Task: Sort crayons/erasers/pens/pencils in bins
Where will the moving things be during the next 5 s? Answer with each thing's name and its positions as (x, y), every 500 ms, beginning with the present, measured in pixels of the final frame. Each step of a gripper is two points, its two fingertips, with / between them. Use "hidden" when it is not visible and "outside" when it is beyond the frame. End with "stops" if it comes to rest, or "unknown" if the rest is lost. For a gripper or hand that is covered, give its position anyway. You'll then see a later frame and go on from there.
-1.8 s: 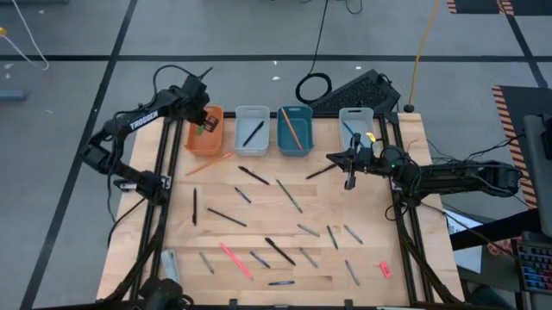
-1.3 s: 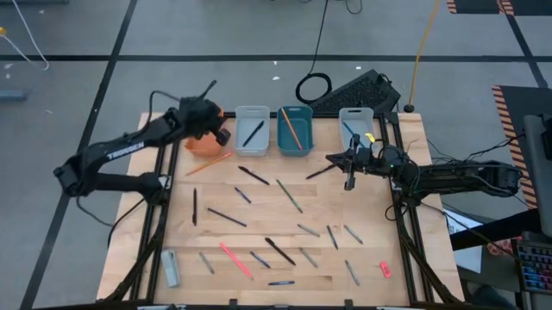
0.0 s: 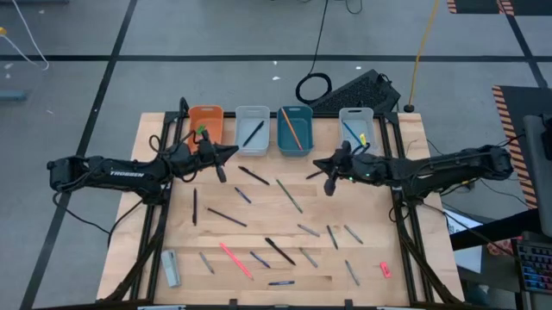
teal green pencil: (289, 195) (289, 195) (289, 195) (289, 195) hidden hidden (307, 187) (325, 167) (337, 153) (347, 141) (354, 132)
robot's right gripper: (313, 162)/(313, 162) (303, 176)/(303, 176) (290, 181)/(290, 181) (293, 196)/(294, 195) (290, 198)/(295, 192) (304, 196)/(307, 194) (307, 190)/(308, 189) (320, 166)/(321, 165) (349, 133)/(350, 133) (356, 131)/(357, 131) (357, 137)/(359, 136)

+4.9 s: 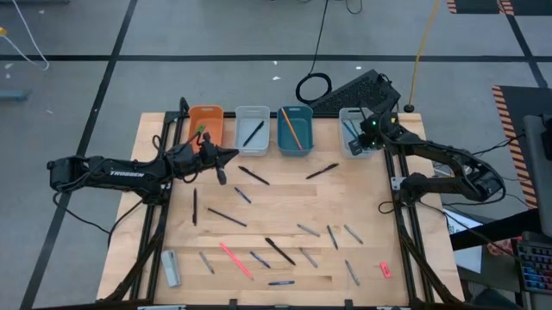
robot's left gripper: (239, 151)/(239, 152) (240, 153)/(241, 155) (232, 157)/(233, 159) (233, 184)/(233, 185) (233, 195)/(233, 196) stops
robot's right gripper: (357, 137)/(358, 136) (356, 135)/(362, 131) (344, 135)/(344, 134) (338, 145)/(338, 145) (332, 149)/(332, 149) (328, 155)/(328, 155) (325, 161)/(325, 161) (337, 165)/(337, 165) stops

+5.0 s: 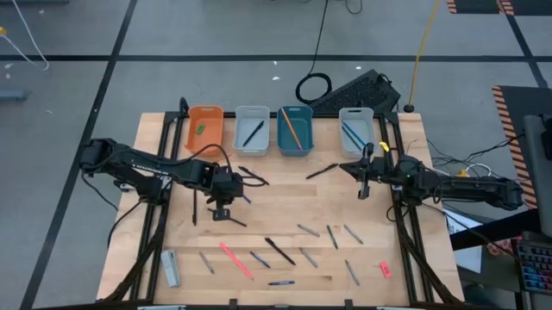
black pen: (195, 207) (195, 207) (195, 207) (195, 207) (195, 207) (195, 207) (195, 207) (195, 207) (194, 205) (192, 199) (210, 169)
robot's left gripper: (234, 198)/(234, 200) (234, 198)/(234, 200) (232, 204)/(232, 206) (229, 210)/(228, 218) (229, 214)/(228, 222) (227, 217)/(226, 221) (198, 203)/(200, 211) (190, 204)/(197, 209) (192, 205)/(198, 208) (194, 201)/(195, 202) (213, 166)/(214, 167)

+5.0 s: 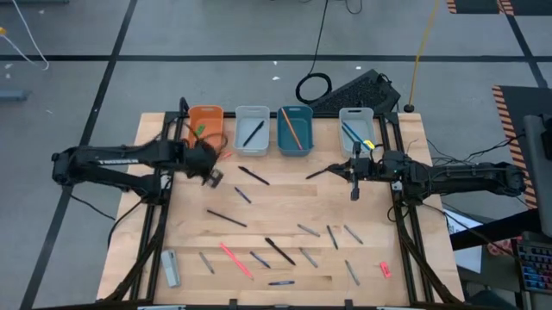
black pen: (210, 169) (243, 126) hidden (248, 185) (248, 185) (248, 185) hidden hidden hidden hidden hidden
blue crayon: (243, 195) (243, 195) (243, 195) (243, 195) (243, 195) (243, 195) hidden hidden (241, 201) (241, 204) (240, 207)
robot's left gripper: (213, 166)/(214, 167) (244, 119)/(244, 119) (252, 124)/(252, 124) (253, 127)/(253, 127) (257, 132)/(257, 132) (252, 180)/(252, 184) (256, 185)/(255, 192) (255, 185)/(254, 192) (252, 189)/(252, 190) (252, 176)/(252, 176) (251, 167)/(251, 167)

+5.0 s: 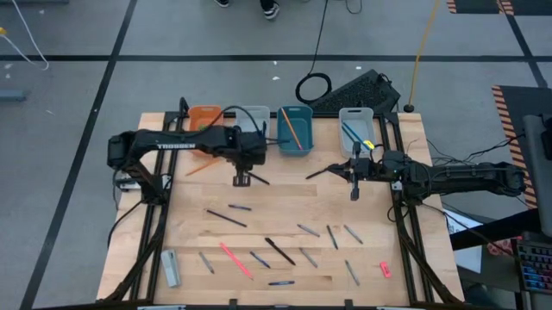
robot's left gripper: (251, 165)/(251, 165) (255, 175)/(254, 181) (253, 176)/(252, 183) (252, 179)/(250, 186) (253, 180)/(251, 187) (252, 184)/(251, 185) (250, 180)/(250, 180) (249, 169)/(249, 172) (242, 167)/(242, 174) (236, 173)/(236, 176) (235, 171)/(235, 173)

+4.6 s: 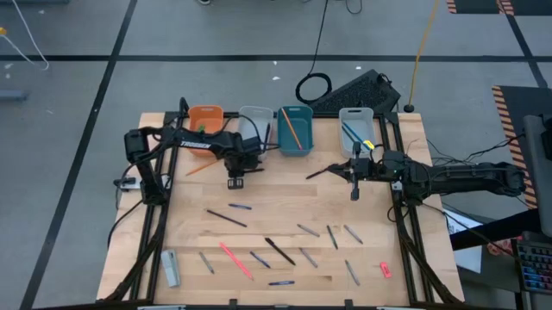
black pen: (247, 171) (244, 171) (245, 164) stops
dark navy pen: hidden hidden hidden (251, 142) (255, 119) (248, 119) (244, 121) (247, 130) (248, 132) (251, 138) (253, 141)
robot's left gripper: (236, 173)/(236, 175) (236, 171)/(236, 173) (236, 172)/(236, 174) (250, 136)/(251, 138) (252, 130)/(253, 130) (244, 125)/(245, 126) (238, 123)/(240, 124) (243, 138)/(244, 139) (243, 137)/(245, 138) (241, 134)/(246, 138) (247, 137)/(247, 138)

